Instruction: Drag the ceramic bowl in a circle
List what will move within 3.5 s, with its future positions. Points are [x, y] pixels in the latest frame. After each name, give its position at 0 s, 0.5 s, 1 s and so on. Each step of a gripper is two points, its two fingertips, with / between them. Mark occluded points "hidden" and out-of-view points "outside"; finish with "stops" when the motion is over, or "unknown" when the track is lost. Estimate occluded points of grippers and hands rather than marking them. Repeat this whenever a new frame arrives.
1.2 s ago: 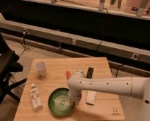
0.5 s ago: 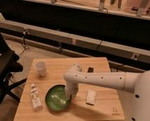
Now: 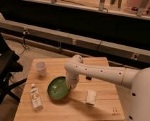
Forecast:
green ceramic bowl: [59, 88] [67, 85] [72, 90] [69, 90] [68, 91] [66, 91] [64, 92] [63, 92]
robot's right gripper: [72, 90]/[69, 89] [80, 89]/[77, 88] [85, 96]/[82, 95] [81, 93]/[79, 92] [80, 97]/[77, 96] [77, 96]/[74, 95] [75, 97]/[72, 97] [74, 98]/[71, 97]

